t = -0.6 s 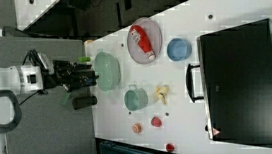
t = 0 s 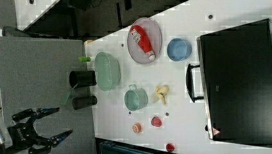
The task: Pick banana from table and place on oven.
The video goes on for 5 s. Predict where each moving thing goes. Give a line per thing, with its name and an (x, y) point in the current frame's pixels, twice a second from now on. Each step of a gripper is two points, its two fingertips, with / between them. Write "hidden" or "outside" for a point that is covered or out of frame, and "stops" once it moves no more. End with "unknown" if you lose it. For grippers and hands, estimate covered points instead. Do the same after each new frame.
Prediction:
yellow plush peeled banana: (161, 94) (161, 94) (161, 94) (161, 94) (161, 94) (158, 94) (141, 94) (124, 94) (114, 93) (129, 93) (201, 95)
black robot gripper: (59, 109)/(72, 131) (100, 99)/(110, 117) (138, 89)/(146, 104) (146, 88)/(154, 101) (155, 87)/(163, 99) (159, 87)/(166, 96) (141, 87)/(148, 95) (124, 87)/(131, 93) (115, 86)/(122, 92) (129, 85)/(138, 92) (198, 87)/(206, 96)

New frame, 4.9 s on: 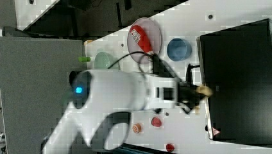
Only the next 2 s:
yellow plush peeled banana: (198, 96) (208, 90) (217, 84) (226, 79) (226, 78)
black robot gripper: (199, 87)/(206, 95) (194, 85)/(207, 97) (189, 84)/(208, 98) (185, 82)/(209, 100) (117, 85)/(135, 107)

